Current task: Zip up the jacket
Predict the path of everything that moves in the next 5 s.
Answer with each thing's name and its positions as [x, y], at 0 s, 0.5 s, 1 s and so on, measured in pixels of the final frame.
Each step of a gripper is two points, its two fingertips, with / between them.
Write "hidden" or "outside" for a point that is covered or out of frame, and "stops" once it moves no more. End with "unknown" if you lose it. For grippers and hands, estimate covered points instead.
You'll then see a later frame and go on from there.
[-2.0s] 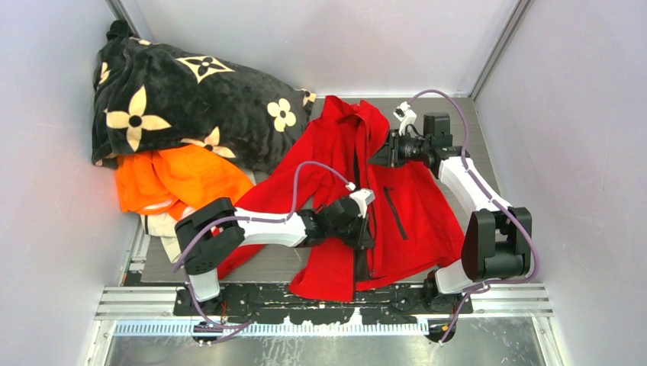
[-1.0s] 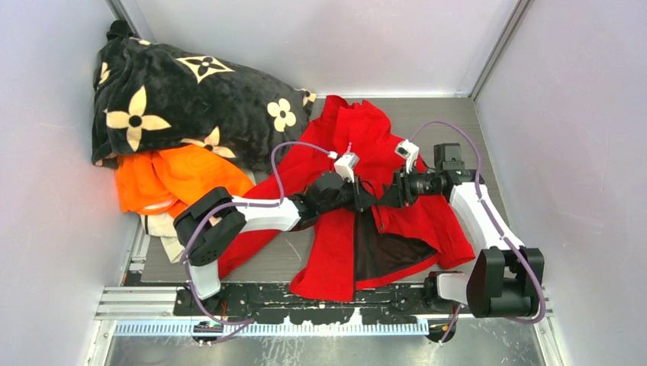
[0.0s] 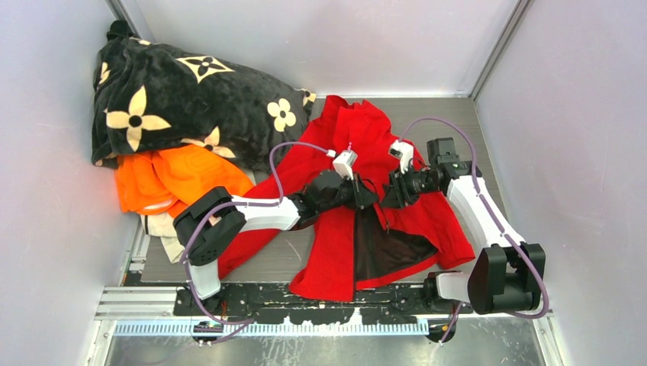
robot's left gripper: [376, 195]/[376, 195] [377, 194]/[377, 194] [378, 195]/[378, 195] [377, 195]/[377, 195] [376, 194]/[376, 194] [363, 198]/[369, 199] [359, 198]/[365, 199] [353, 201]/[359, 202] [351, 205]/[357, 207] [355, 214]/[360, 215] [357, 225]/[362, 225]
robot's right gripper: [380, 205]/[385, 201] [383, 203]/[390, 198] [380, 206]/[385, 203] [378, 207]/[382, 204] [379, 205]/[379, 205] [404, 195]/[404, 195] [457, 156]/[457, 156] [430, 185]/[430, 185] [396, 216]/[396, 216] [385, 224]/[386, 224] [381, 232]/[383, 230]

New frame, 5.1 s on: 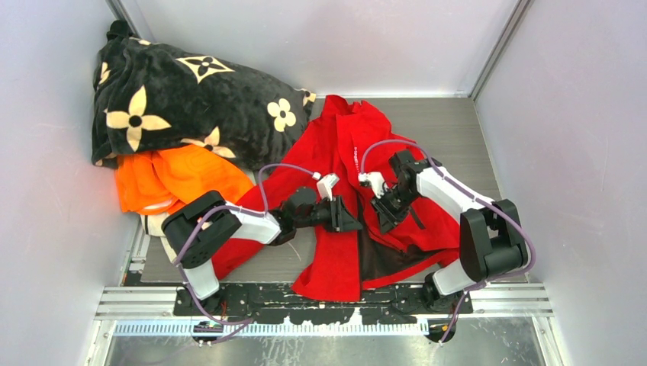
robot's left gripper: [357, 225]/[362, 225] [359, 228]/[363, 228] [351, 230]/[356, 230] [351, 225]/[357, 224] [363, 229]/[371, 228] [370, 229]/[373, 229] [376, 225]/[376, 225] [385, 193]/[385, 193] [397, 182]/[397, 182] [395, 161]/[395, 161] [401, 159]/[400, 159]
robot's right gripper: [381, 233]/[384, 230] [382, 242]/[384, 238] [375, 239]/[375, 239] [369, 222]/[369, 222] [368, 219]/[368, 219] [368, 217]/[368, 217] [373, 214]/[376, 211] [395, 204]/[399, 199] [413, 204]/[426, 196] [408, 211]/[421, 182] [399, 185]/[422, 160]

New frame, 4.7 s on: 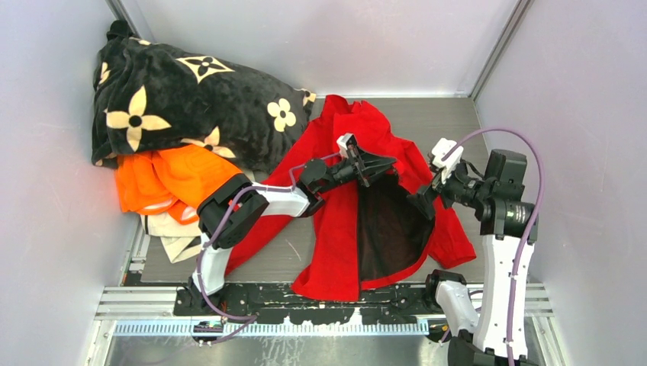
robot's left gripper: [397, 161]/[397, 161] [401, 157]/[401, 157] [400, 154]/[400, 154] [402, 164]/[402, 164] [406, 186]/[406, 186] [410, 199]/[410, 199] [410, 199]/[410, 199] [410, 200]/[410, 200] [407, 201]/[408, 200] [376, 210]/[379, 209] [370, 210]/[372, 211]
robot's right gripper: [408, 195]/[428, 169] [396, 178]/[421, 154] [418, 159]/[438, 147] [416, 185]/[438, 169] [398, 215]/[423, 198] [408, 203]/[433, 198] [410, 214]/[424, 209] [413, 212]/[419, 211] [416, 211]/[416, 211] [420, 223]/[420, 223] [407, 236]/[407, 236]

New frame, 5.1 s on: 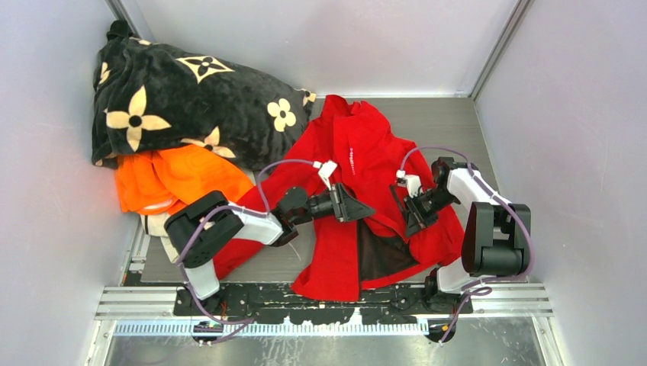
robot's left gripper: [373, 210]/[375, 210] [392, 230]/[393, 230] [389, 221]/[390, 221] [380, 222]/[383, 223] [376, 217]/[381, 218] [369, 220]/[374, 221] [366, 221]/[371, 223] [368, 229]/[372, 230] [381, 245]/[385, 247] [388, 242]/[392, 243] [386, 239]/[389, 240]

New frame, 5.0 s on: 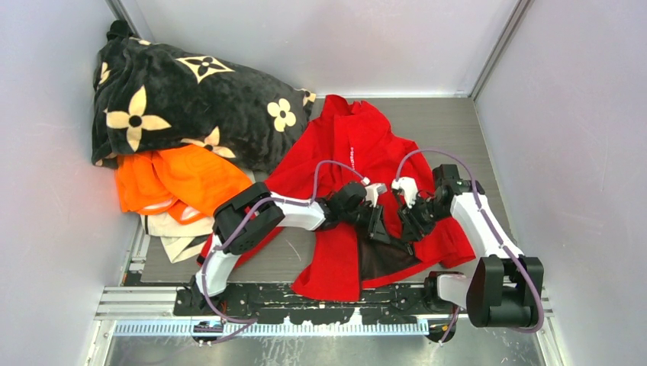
robot's left gripper: [386, 239]/[390, 240] [380, 241]/[383, 242] [363, 237]/[367, 239] [335, 256]/[339, 262] [335, 262]/[338, 270] [350, 251]/[355, 259] [349, 240]/[355, 246] [348, 239]/[353, 245] [347, 240]/[352, 246] [349, 240]/[353, 246] [342, 233]/[347, 241]
robot's right gripper: [402, 239]/[407, 232] [401, 236]/[402, 234] [396, 235]/[398, 231] [389, 234]/[392, 229] [388, 242]/[393, 233] [385, 260]/[391, 238] [398, 235]/[398, 235] [439, 195]/[439, 195] [433, 201]/[437, 200] [433, 194]/[442, 191] [422, 203]/[429, 193]

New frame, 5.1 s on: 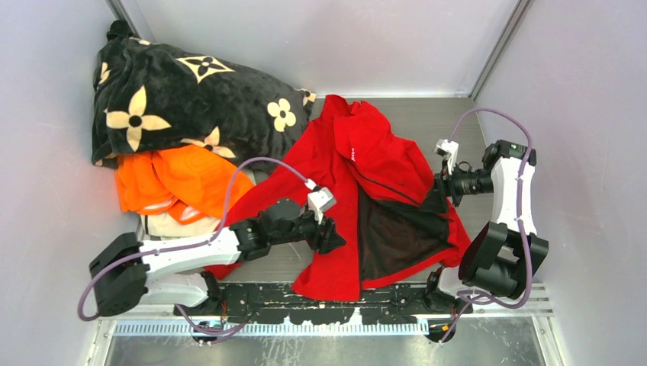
robot's left gripper: [336, 227]/[345, 239] [325, 229]/[336, 250] [339, 270]/[339, 297] [342, 277]/[338, 300] [338, 278]/[338, 278] [344, 242]/[344, 242] [338, 213]/[338, 213] [345, 211]/[345, 211] [349, 215]/[349, 215] [349, 219]/[349, 219] [335, 218]/[350, 225]
robot's right gripper: [418, 207]/[425, 195] [405, 214]/[413, 199] [396, 219]/[407, 205] [395, 218]/[407, 202] [393, 219]/[403, 203] [370, 212]/[378, 209] [366, 191]/[373, 198] [354, 198]/[359, 207] [351, 199]/[356, 210] [352, 204]/[353, 206] [354, 208]/[354, 208]

